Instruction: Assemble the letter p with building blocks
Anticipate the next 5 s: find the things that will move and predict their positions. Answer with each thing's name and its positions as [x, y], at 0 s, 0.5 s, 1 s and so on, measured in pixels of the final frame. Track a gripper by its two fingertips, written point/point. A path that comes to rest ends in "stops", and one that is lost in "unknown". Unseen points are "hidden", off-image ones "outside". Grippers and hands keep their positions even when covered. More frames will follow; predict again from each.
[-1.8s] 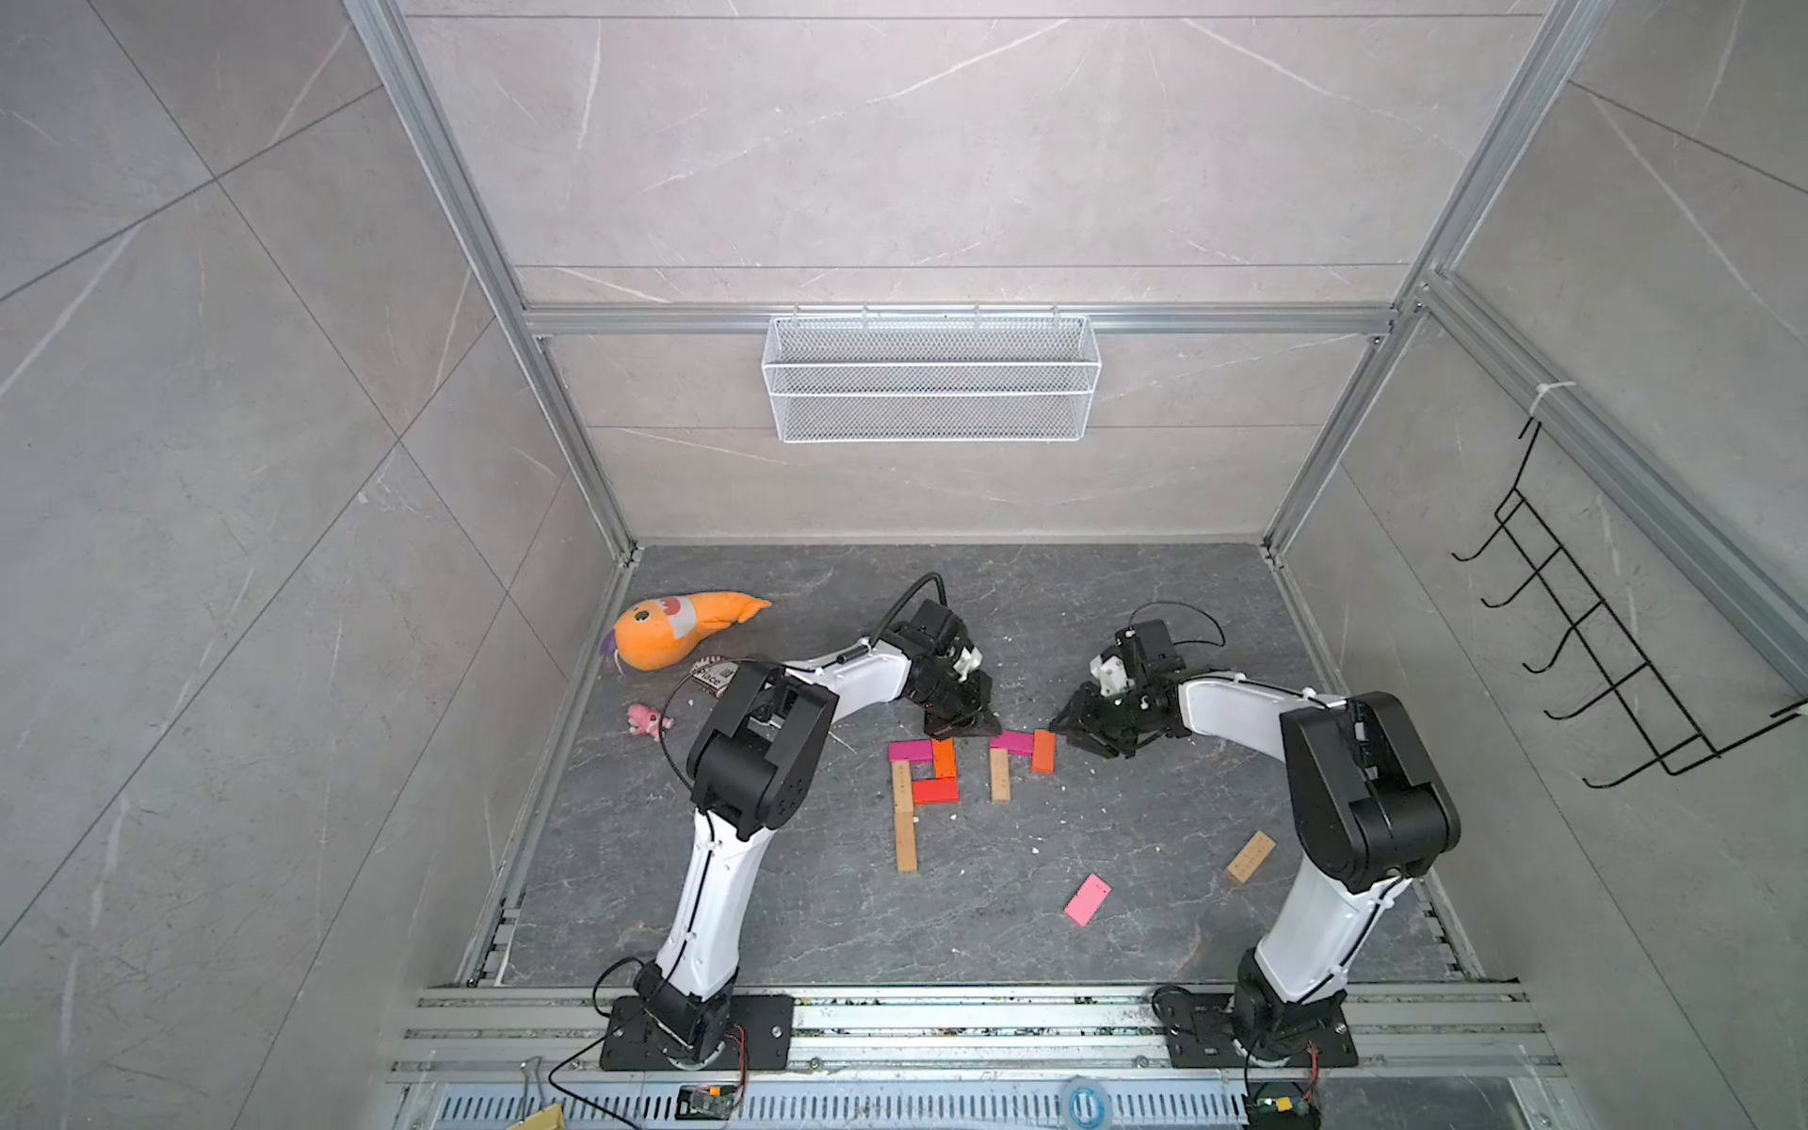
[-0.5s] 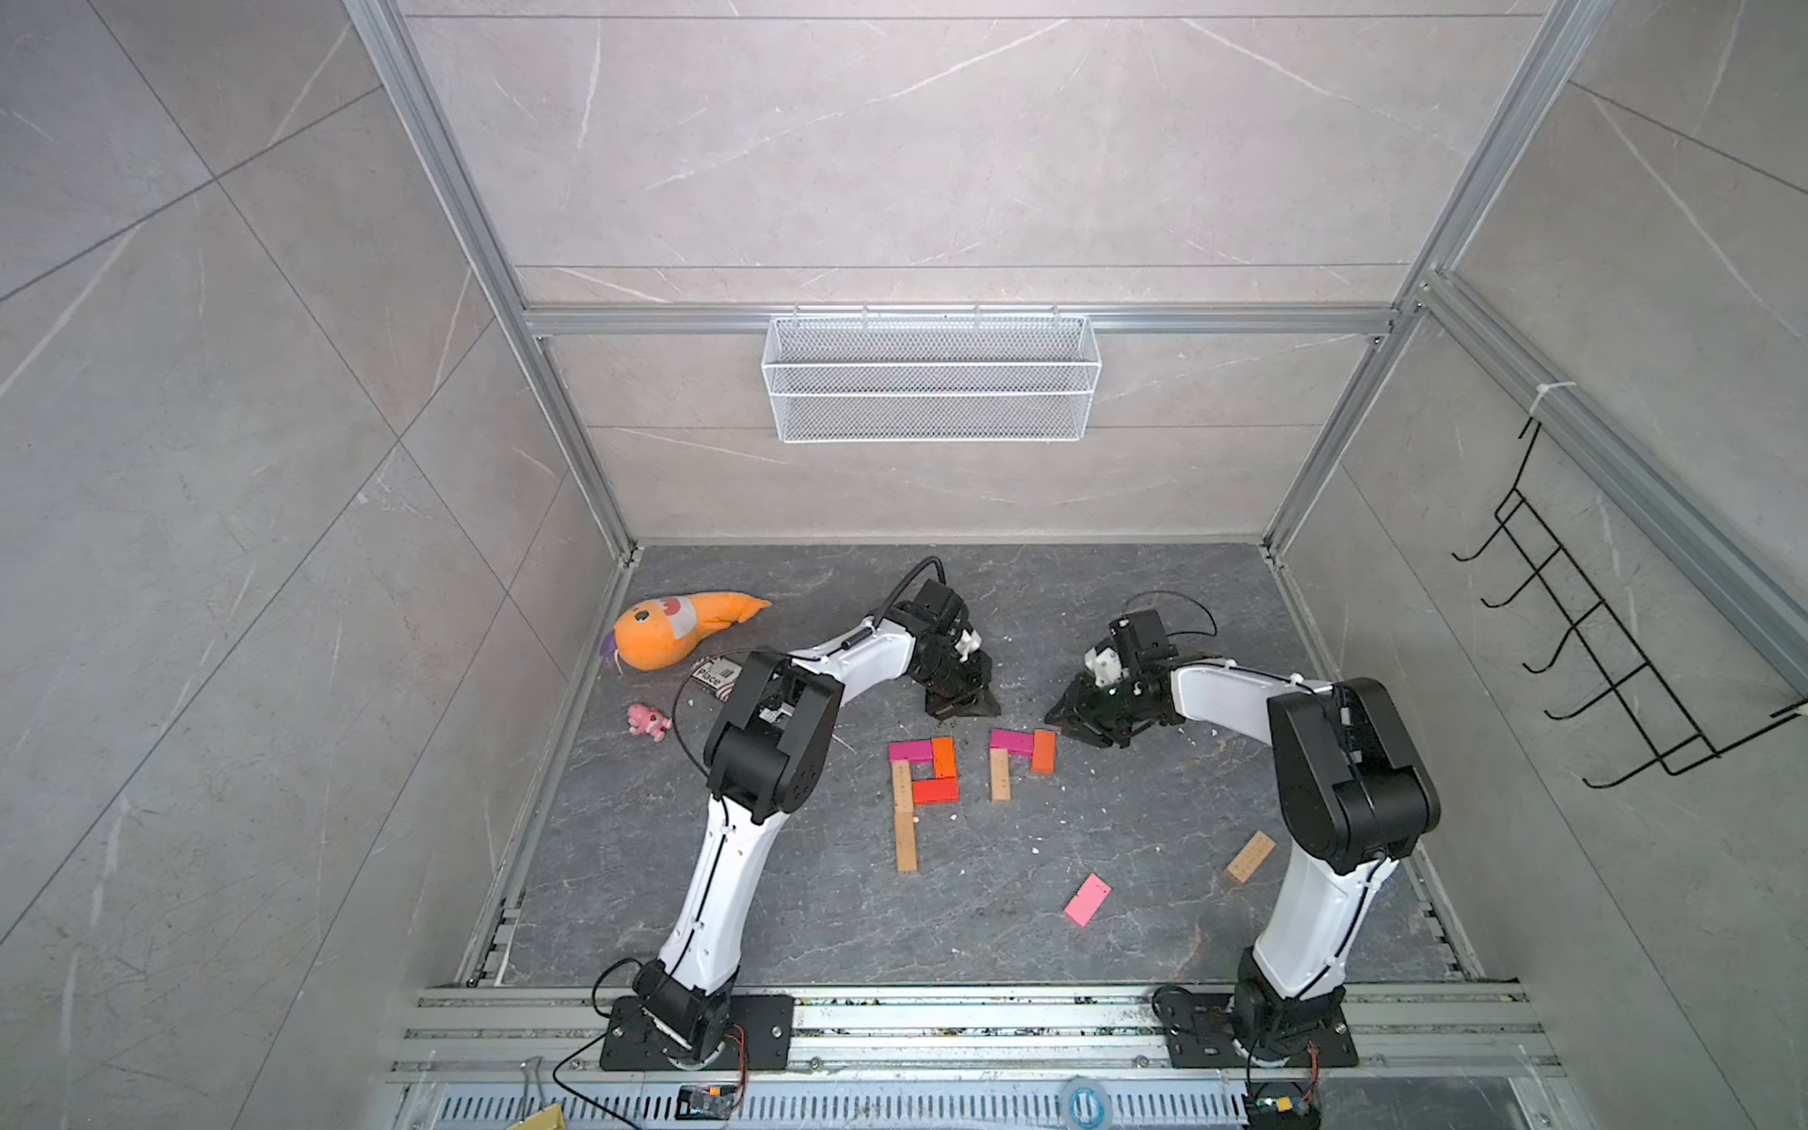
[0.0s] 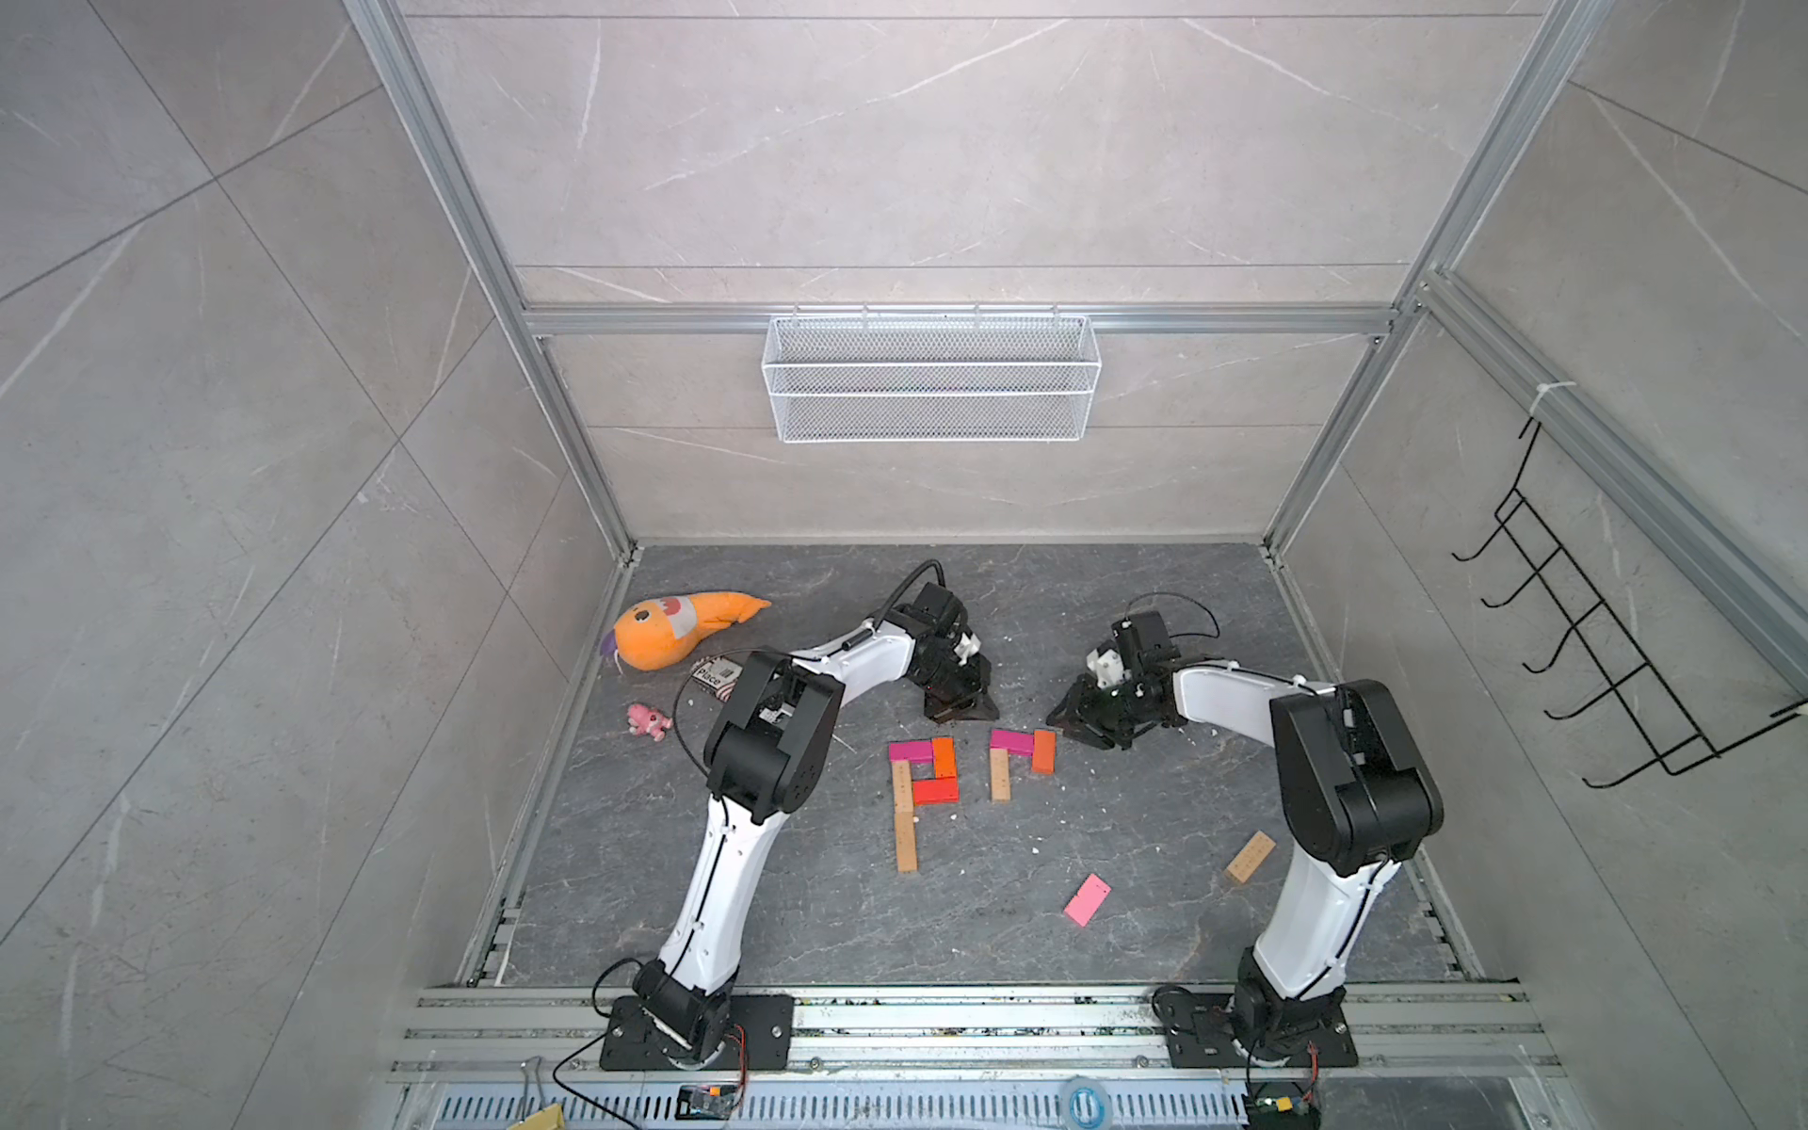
robot's left gripper: [998, 717]/[1000, 716] [997, 723]/[999, 722] [995, 728]/[998, 727] [993, 726]/[996, 725] [985, 687]/[987, 686] [974, 686]/[977, 685] [972, 690]/[974, 689] stops

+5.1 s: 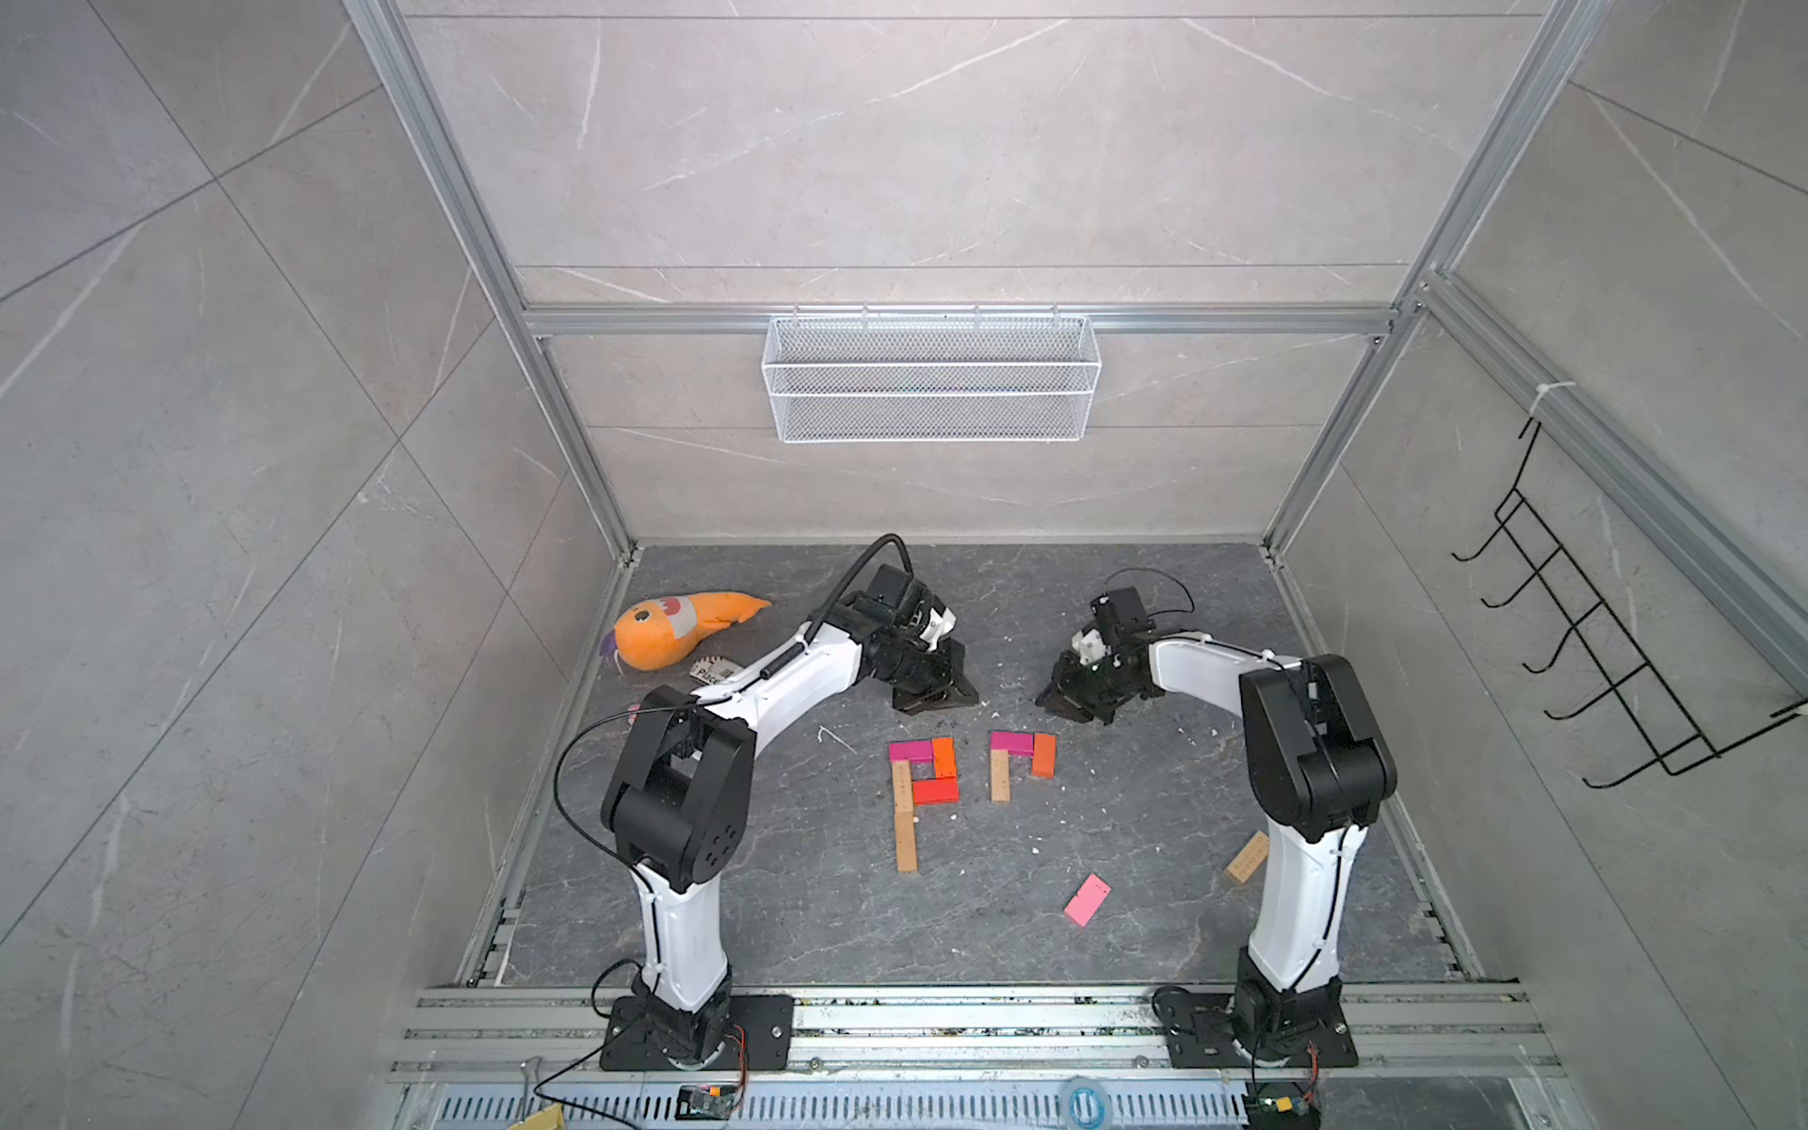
pink block: [1088, 898] [1088, 898] [1088, 898] [1088, 898] [1088, 898] [1088, 898] [1088, 898] [1088, 898] [1079, 905] [1055, 902] [1021, 885]
robot's left gripper: [976, 700]/[979, 699] [973, 699]/[977, 697] [947, 713]/[982, 700] [931, 717]/[979, 696] stops
robot's right gripper: [1037, 702]/[1047, 709] [1060, 703]/[1087, 725] [1053, 721]/[1085, 751] [1031, 721]/[1063, 749] [1025, 717]/[1055, 744] [1025, 716]/[1055, 742] [1064, 749]/[1107, 776] [1065, 873]/[1120, 893] [1045, 891]/[1098, 905] [1031, 914]/[1080, 924] [970, 885]/[1016, 900]

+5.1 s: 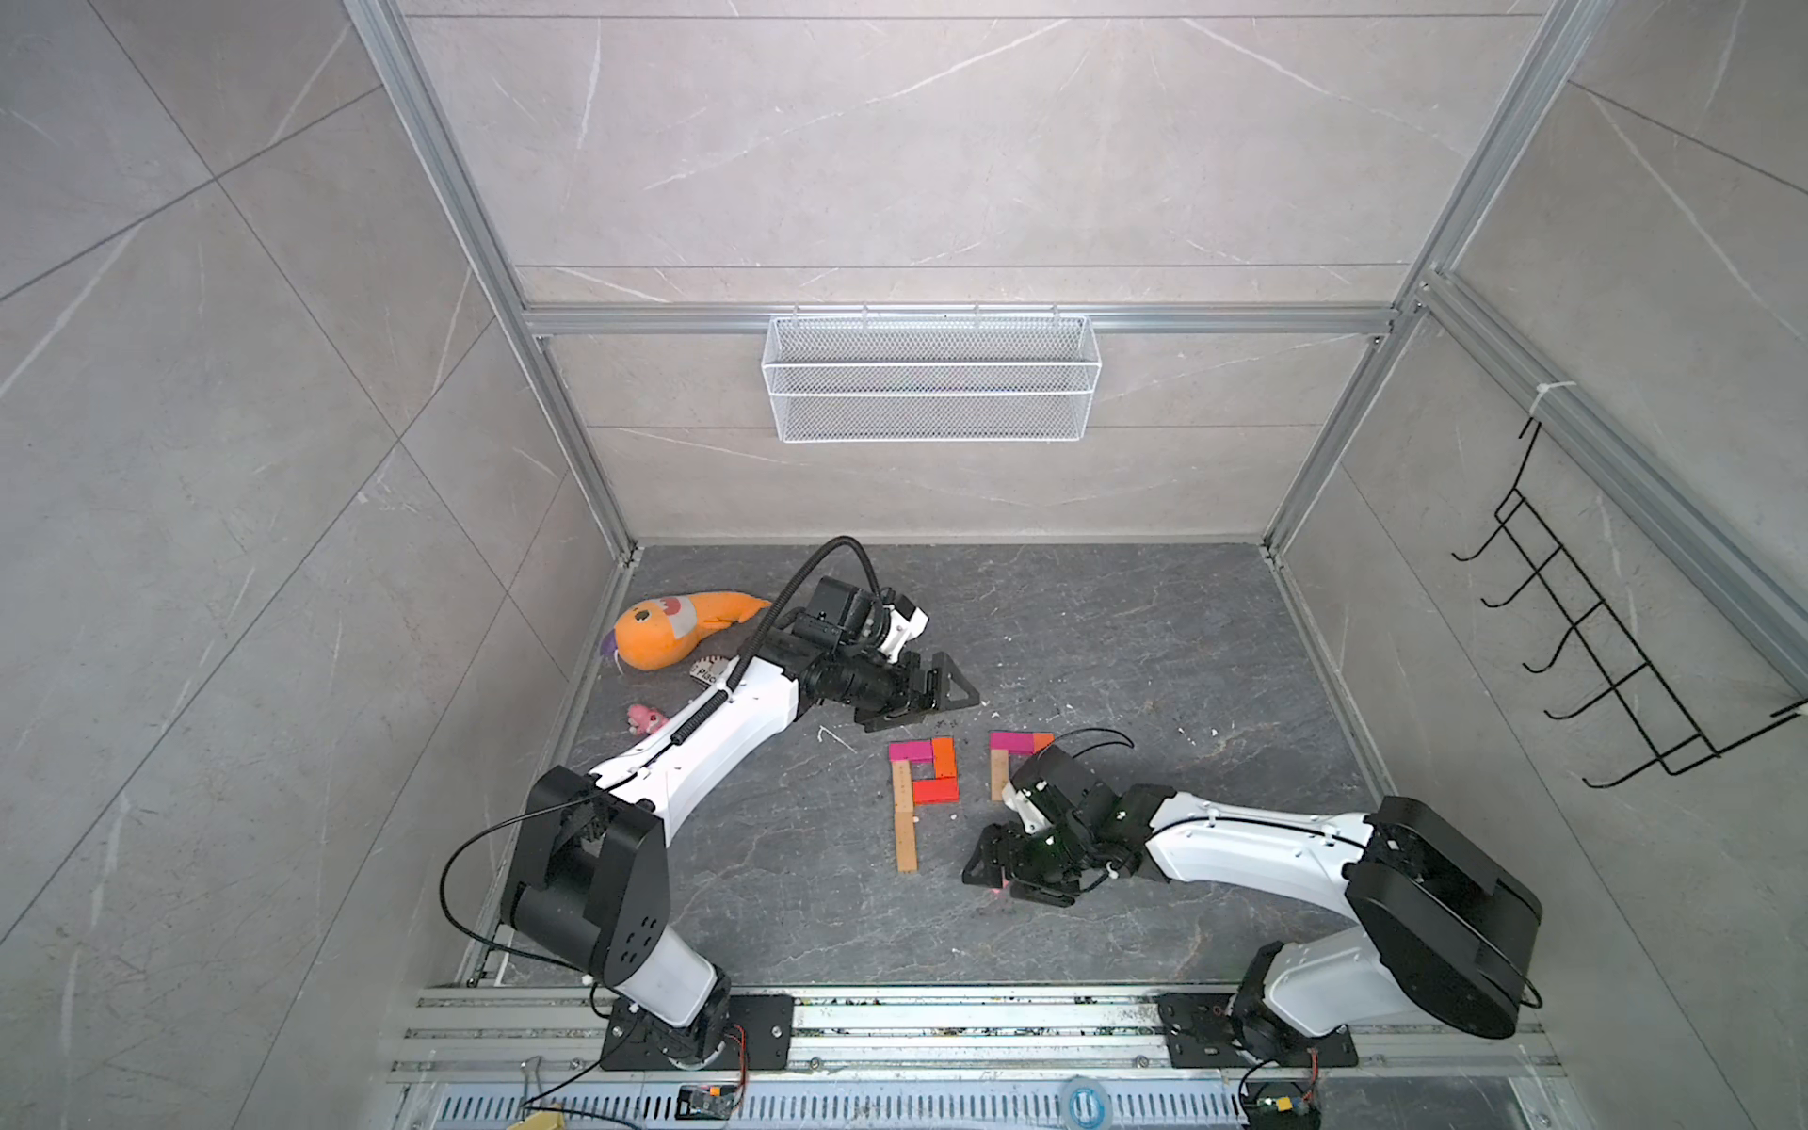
robot's left gripper: [926, 716]/[978, 701] [892, 727]/[945, 715] [848, 748]/[899, 730] stops
robot's right gripper: [965, 879]/[1012, 893] [989, 870]/[1042, 858] [982, 881]/[1032, 862] [988, 881]/[1027, 865] [1000, 874]/[1049, 858] [992, 879]/[1043, 857] [998, 871]/[1042, 852] [1049, 834]/[1093, 833] [1032, 795]/[1075, 799] stops

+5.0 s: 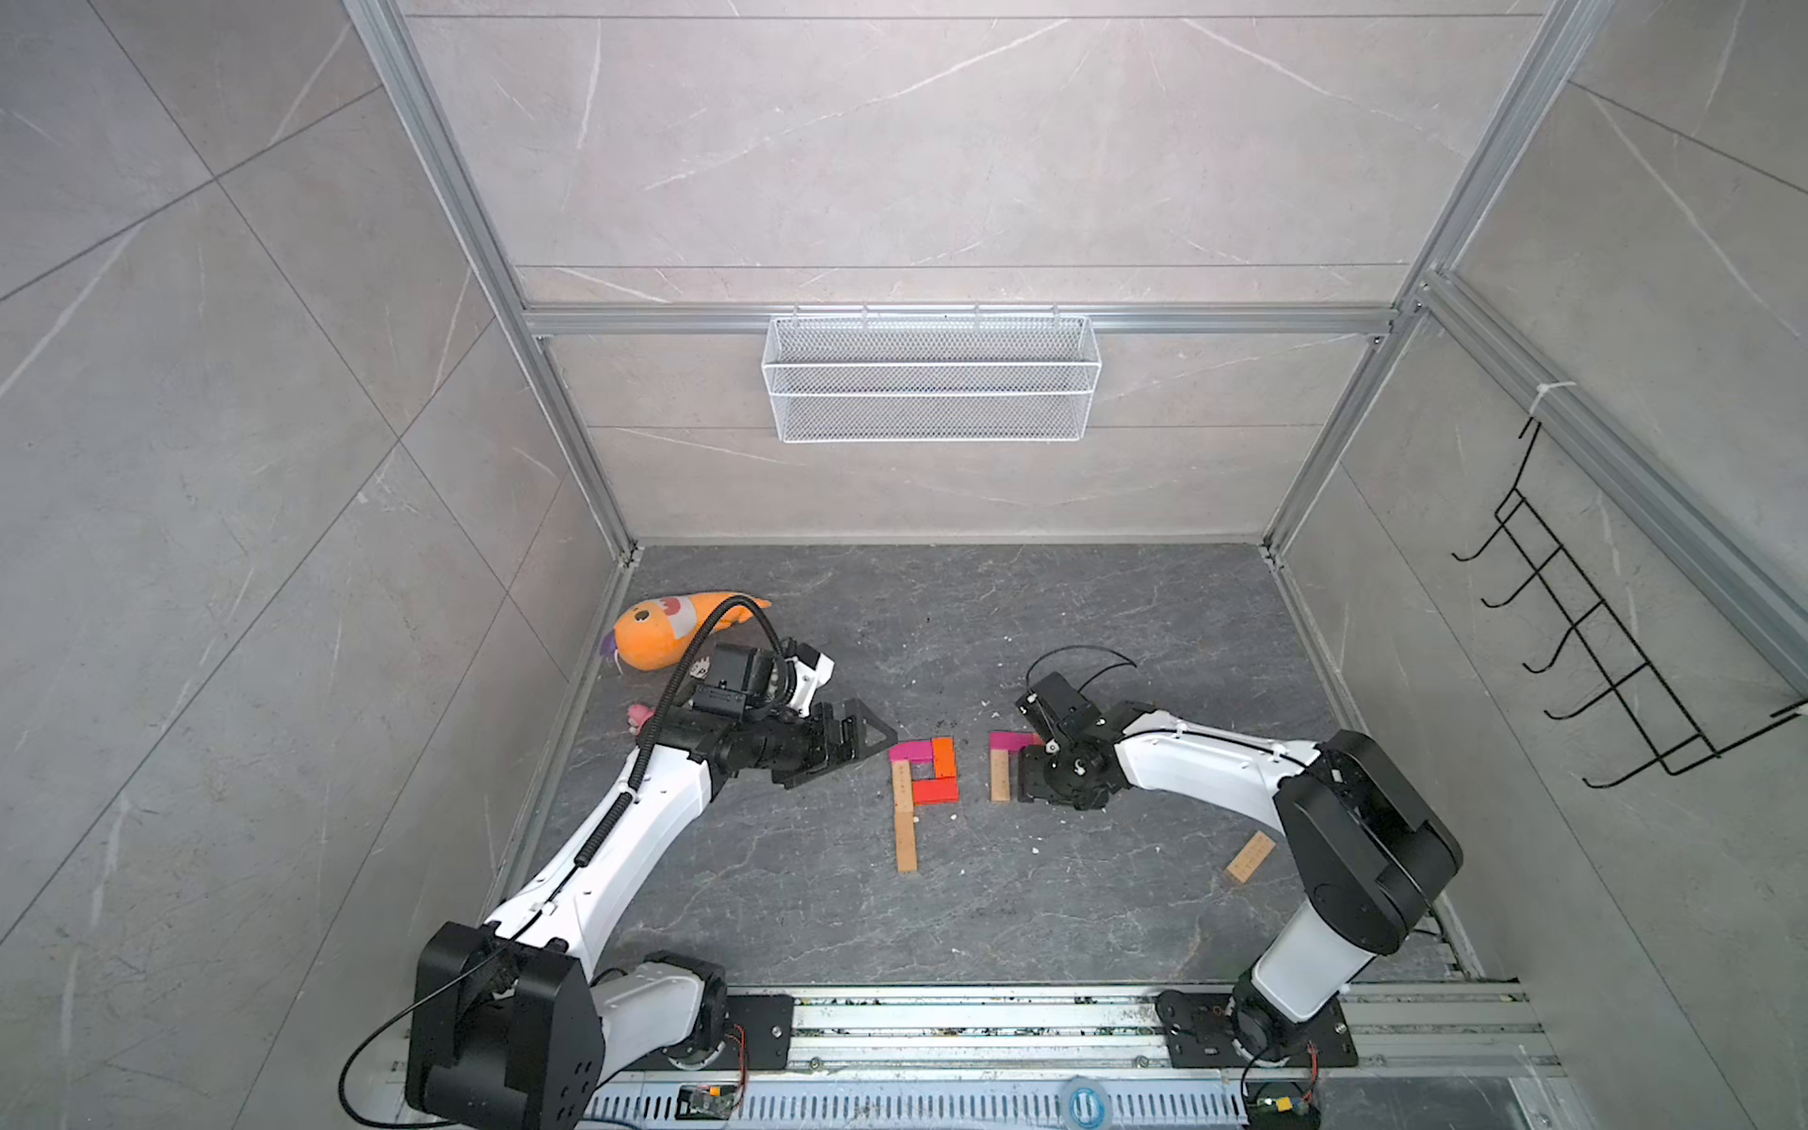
robot's left gripper: [843, 760]/[894, 738] [838, 757]/[888, 734] [914, 775]/[928, 768] [1015, 802]/[1018, 800] [1045, 801]/[1047, 800] [1047, 815]/[1050, 814] [1040, 811]/[1042, 810] stops
robot's right gripper: [1022, 787]/[1067, 791] [1015, 777]/[1067, 783] [1057, 760]/[1091, 771] [1063, 767]/[1081, 778] [1059, 775]/[1072, 784] [1061, 782]/[1074, 791] [1055, 784]/[1068, 793] stops

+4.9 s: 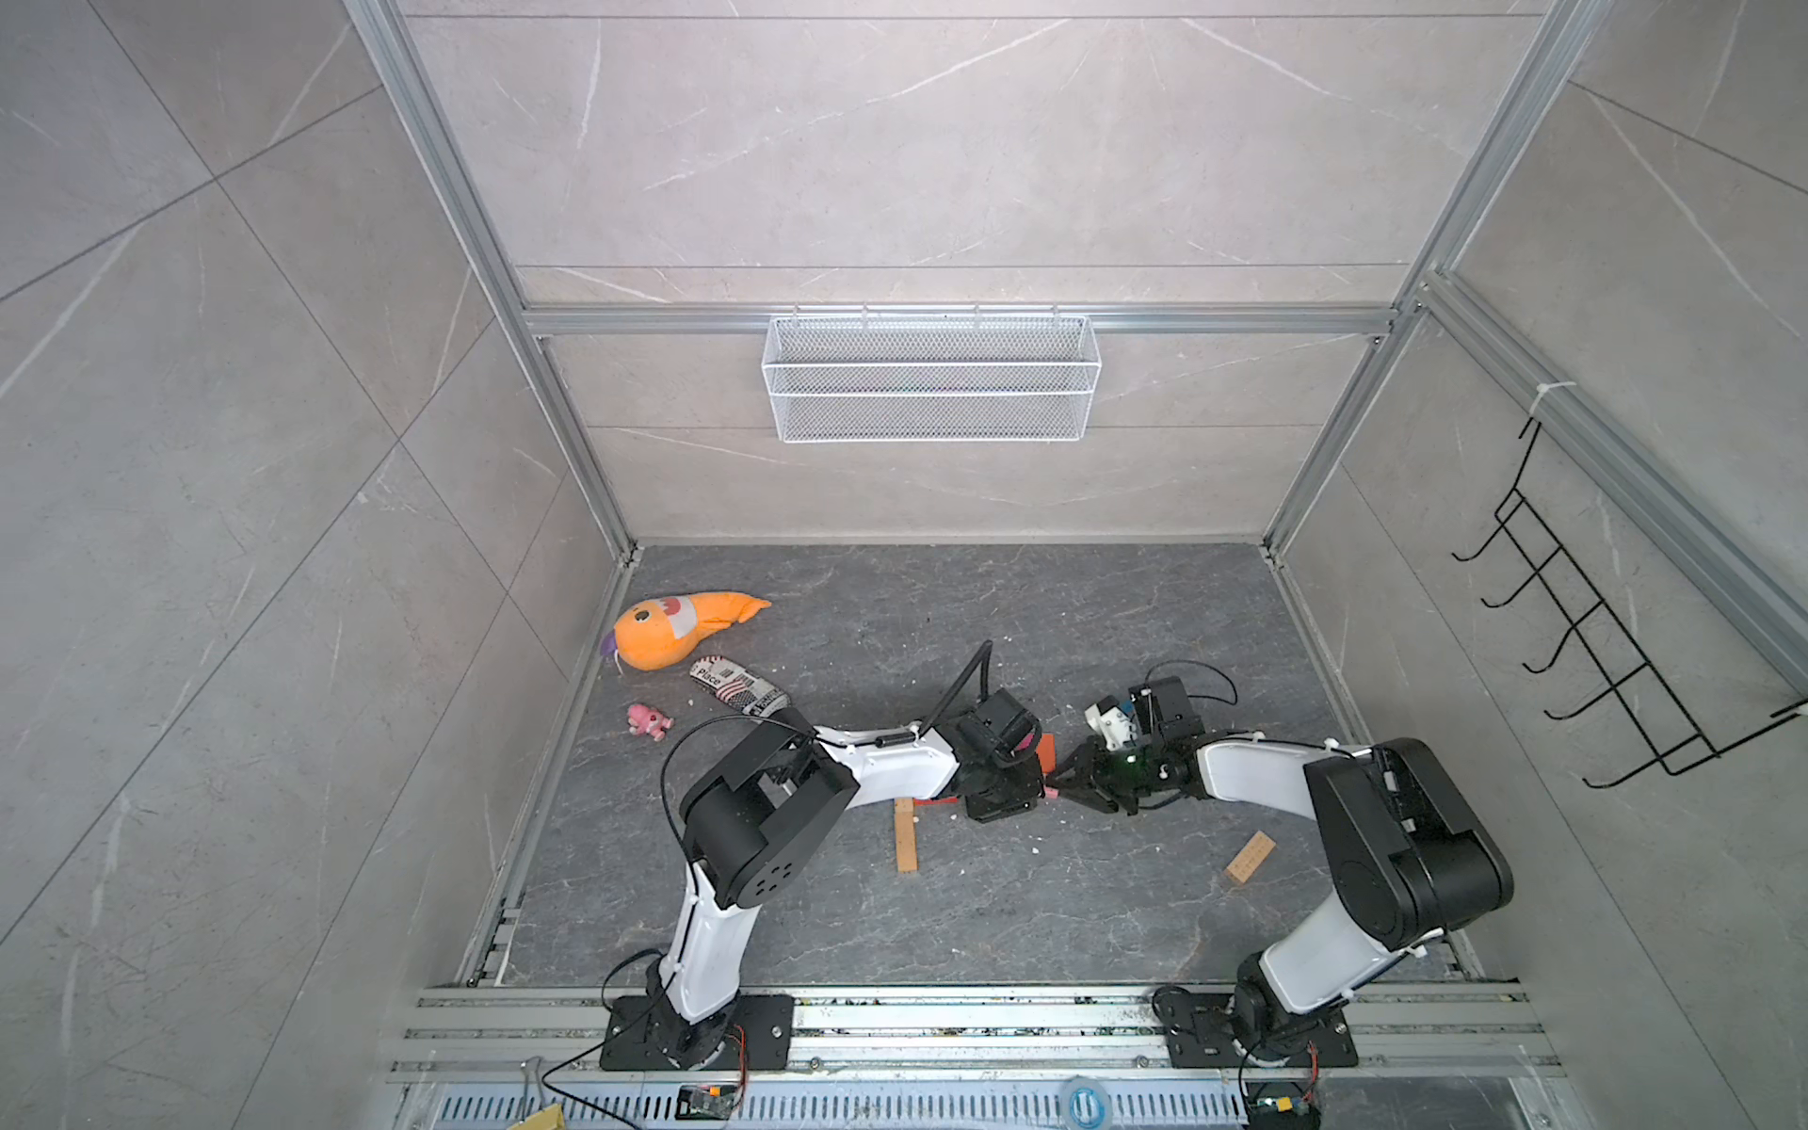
robot's left gripper: [1033, 803]/[1036, 802] [1039, 804]/[1042, 803] [1041, 804]/[1045, 803] [1041, 804]/[1045, 803] [1043, 806]/[1045, 805] [1043, 806]/[1046, 805] [1045, 809]/[1048, 809] [1067, 786]/[1070, 786] [922, 748]/[961, 743] [836, 762]/[891, 745] [834, 764]/[880, 742]
robot's right gripper: [1046, 782]/[1058, 792] [1045, 779]/[1058, 789] [1044, 776]/[1058, 787] [1044, 776]/[1058, 787] [1043, 775]/[1057, 786] [1043, 774]/[1056, 785] [1051, 773]/[1066, 784] [1105, 731]/[1128, 747] [1172, 760]/[1233, 812] [1220, 812]/[1269, 883] [1230, 843]/[1247, 871]

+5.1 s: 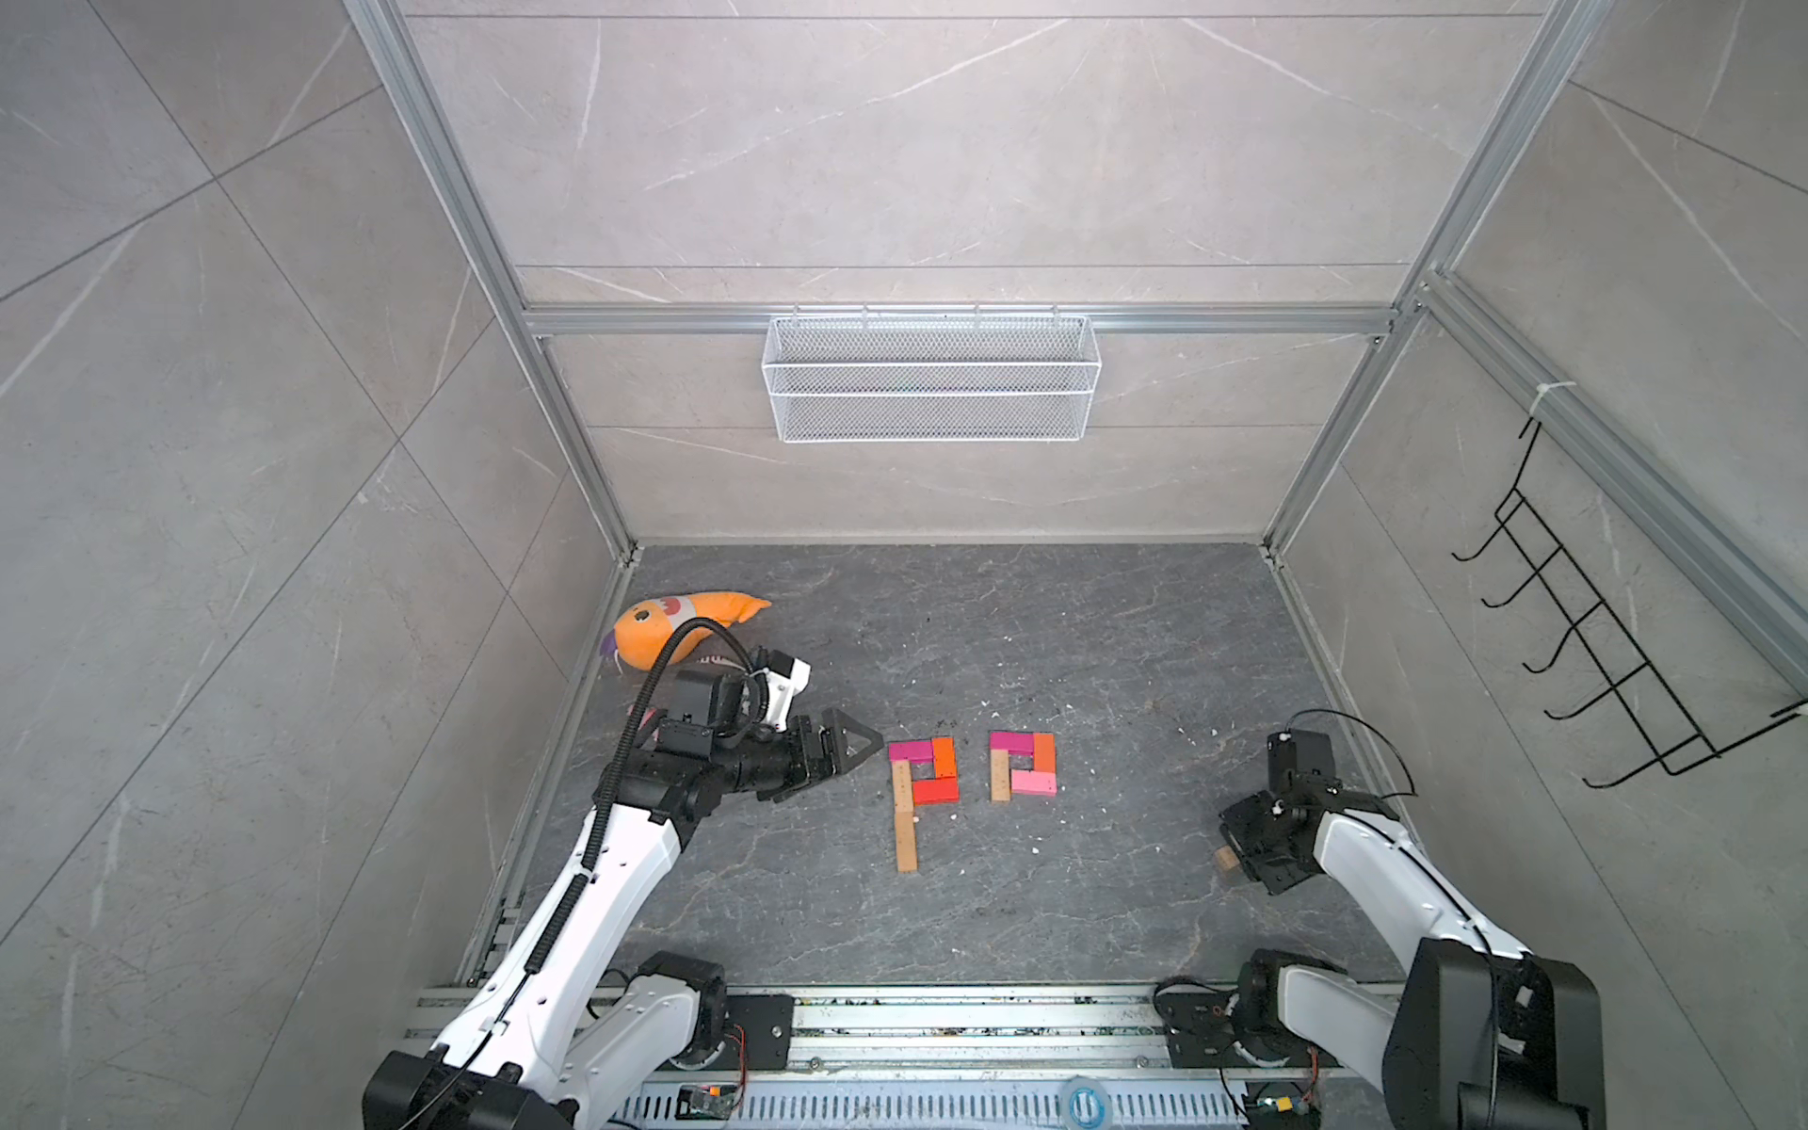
plain wooden block: [1243, 850] [1164, 799] hidden hidden [1011, 839] stops
robot's left gripper: [835, 763]/[880, 742] [834, 764]/[879, 742] [825, 771]/[871, 757] [818, 780]/[867, 766] [816, 781]/[865, 767] [814, 781]/[864, 767] [814, 782]/[864, 768] [813, 782]/[864, 768] [813, 783]/[865, 768] [820, 782]/[868, 763] [796, 739]/[847, 714]
robot's right gripper: [1233, 844]/[1243, 861] [1146, 789]/[1163, 799] [1040, 836]/[1058, 836] [1003, 849]/[1022, 847] [998, 842]/[1016, 842] [995, 839]/[1012, 840] [992, 835]/[1010, 835] [986, 831]/[1019, 833] [1015, 739]/[1067, 750] [1043, 750]/[1107, 765] [1065, 692]/[1124, 709]

